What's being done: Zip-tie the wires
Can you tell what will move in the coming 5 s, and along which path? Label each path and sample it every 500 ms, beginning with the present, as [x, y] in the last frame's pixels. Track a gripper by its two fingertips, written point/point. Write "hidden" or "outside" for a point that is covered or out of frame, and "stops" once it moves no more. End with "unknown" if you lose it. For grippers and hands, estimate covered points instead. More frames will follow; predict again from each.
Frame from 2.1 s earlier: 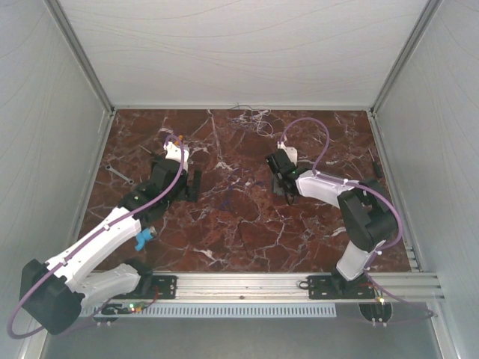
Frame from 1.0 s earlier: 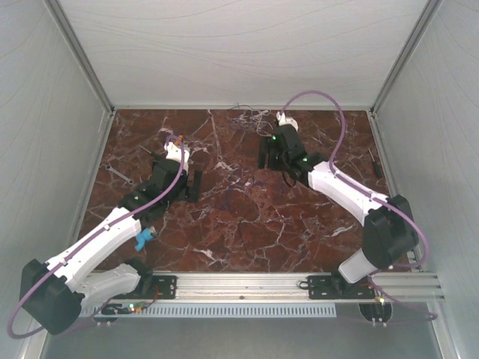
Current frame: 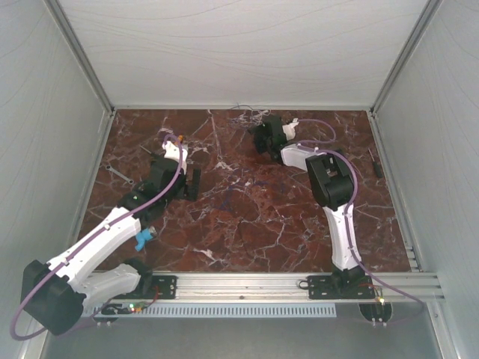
thin purple wire: [245, 118] [246, 119] [246, 119] [247, 120] [252, 117] [255, 110] [248, 78] [240, 78] [234, 67] [231, 60] [231, 79]
robot's left gripper: [168, 180]/[195, 186] [168, 180]/[195, 186] [168, 181]/[195, 187] [168, 181]/[195, 187] [168, 181]/[195, 187] [168, 181]/[195, 187] [168, 181]/[195, 186] [168, 180]/[195, 185] [180, 169]/[205, 172] [198, 161]/[217, 164] [206, 144]/[221, 149]
robot's right gripper: [249, 130]/[253, 141] [249, 128]/[250, 138] [249, 134]/[249, 136] [254, 135]/[254, 137] [261, 126]/[261, 127] [259, 87]/[260, 88] [251, 61]/[252, 61] [247, 66]/[249, 66] [244, 36]/[245, 34] [249, 38]/[250, 37] [251, 54]/[252, 52]

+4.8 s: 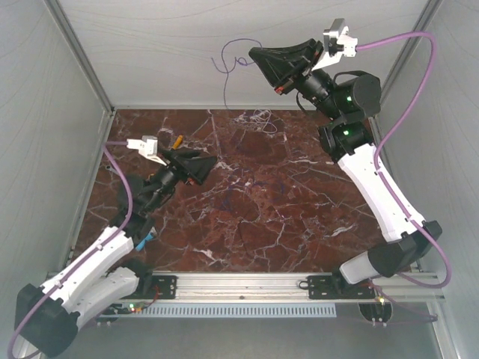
thin purple wire: [233, 73] [227, 90] [234, 101] [241, 133] [247, 170] [249, 184] [246, 187] [247, 189] [249, 190] [249, 194] [249, 194]
robot's left gripper: [200, 150]/[216, 155] [222, 128]/[228, 131] [220, 133]/[220, 133] [205, 150]/[206, 150] [199, 161]/[200, 162] [200, 169]/[201, 169] [199, 176]/[200, 176] [205, 176]/[206, 176] [209, 177]/[210, 177] [211, 185]/[211, 185] [206, 185]/[216, 187]
robot's right gripper: [251, 50]/[252, 48] [245, 65]/[246, 63] [265, 70]/[266, 68] [272, 125]/[274, 124] [287, 171]/[289, 171] [289, 191]/[290, 190] [281, 194]/[282, 194] [278, 196]/[279, 196] [282, 196]/[284, 196] [285, 197]/[287, 197] [282, 196]/[290, 197]

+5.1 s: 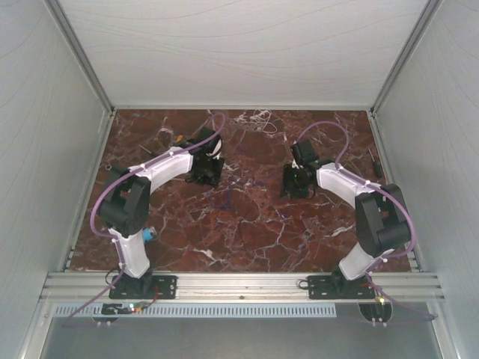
robot's left gripper: [205, 185]/[217, 188] [198, 186]/[222, 190] [196, 180]/[220, 185] [186, 167]/[212, 171] [156, 148]/[187, 151] [116, 144]/[151, 140] [120, 143]/[155, 140] [126, 142]/[160, 141] [133, 143]/[166, 143] stops
robot's right gripper: [281, 196]/[290, 197] [280, 187]/[298, 191] [282, 178]/[306, 183] [285, 163]/[309, 169] [273, 137]/[294, 142] [235, 126]/[255, 129] [219, 135]/[236, 137] [232, 137]/[243, 139] [238, 139]/[243, 141] [238, 143]/[240, 144] [237, 144]/[240, 144]

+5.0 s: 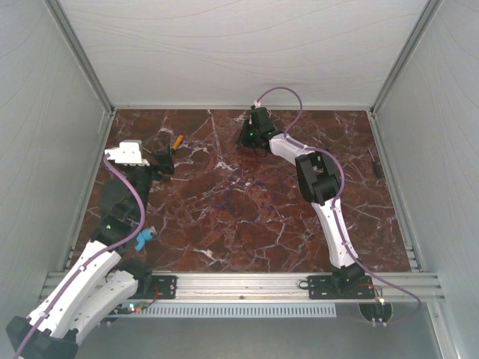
thin purple wire: [242, 141] [242, 141] [242, 141] [237, 125] [234, 99] [232, 105] [220, 135] [216, 140] [224, 136] [234, 132] [252, 130]
robot's left gripper: [134, 143]/[167, 143] [135, 143]/[168, 144] [136, 143]/[169, 144] [140, 143]/[173, 145] [177, 142]/[203, 158] [208, 149]/[224, 174] [213, 148]/[227, 173] [220, 153]/[223, 159] [209, 146]/[210, 147] [192, 142]/[192, 142] [190, 151]/[191, 151]
robot's right gripper: [237, 144]/[240, 144] [239, 143]/[242, 144] [241, 143]/[242, 144] [239, 128]/[241, 128] [238, 84]/[239, 85] [240, 103]/[241, 103] [225, 130]/[226, 130] [218, 139]/[218, 139] [227, 134]/[228, 133] [266, 111]/[267, 111] [321, 105]/[322, 106]

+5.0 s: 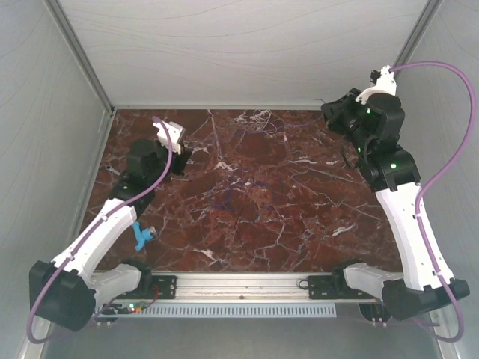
thin purple wire: [253, 130] [255, 155] [252, 172] [247, 178] [244, 182] [246, 185] stops
robot's left gripper: [190, 152]/[191, 152] [193, 161]/[193, 162] [206, 178]/[207, 178] [203, 186]/[204, 186] [205, 196]/[205, 196] [206, 202]/[207, 202] [203, 203]/[210, 204] [190, 198]/[213, 199] [178, 175]/[205, 182] [172, 181]/[198, 189] [174, 180]/[199, 189]
robot's right gripper: [323, 106]/[325, 107] [322, 143]/[324, 144] [294, 158]/[295, 159] [284, 170]/[286, 170] [283, 172]/[285, 172] [284, 175]/[286, 175] [284, 171]/[292, 173] [285, 161]/[301, 165] [284, 157]/[300, 161] [274, 136]/[290, 139] [266, 127]/[279, 133]

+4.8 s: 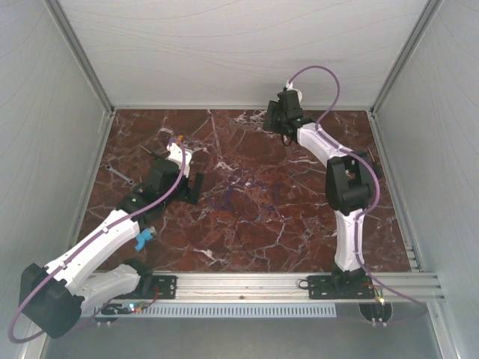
thin white wire: [263, 120] [263, 120] [263, 120] [264, 119] [259, 98] [254, 100] [247, 121] [243, 135] [245, 134] [246, 135] [250, 141]
robot's left gripper: [173, 180]/[199, 188] [175, 181]/[200, 190] [175, 181]/[200, 189] [176, 181]/[201, 189] [182, 149]/[209, 158] [183, 113]/[209, 130] [202, 120]/[218, 123] [210, 146]/[219, 134] [223, 150]/[230, 140] [230, 144]/[230, 144] [216, 143]/[216, 143]
robot's right gripper: [266, 125]/[281, 129] [274, 128]/[283, 138] [270, 125]/[274, 131] [272, 128]/[273, 129] [272, 90]/[273, 90] [264, 84]/[265, 84] [264, 111]/[265, 110] [257, 115]/[258, 114] [257, 115]/[258, 114] [260, 116]/[262, 115] [272, 136]/[273, 136]

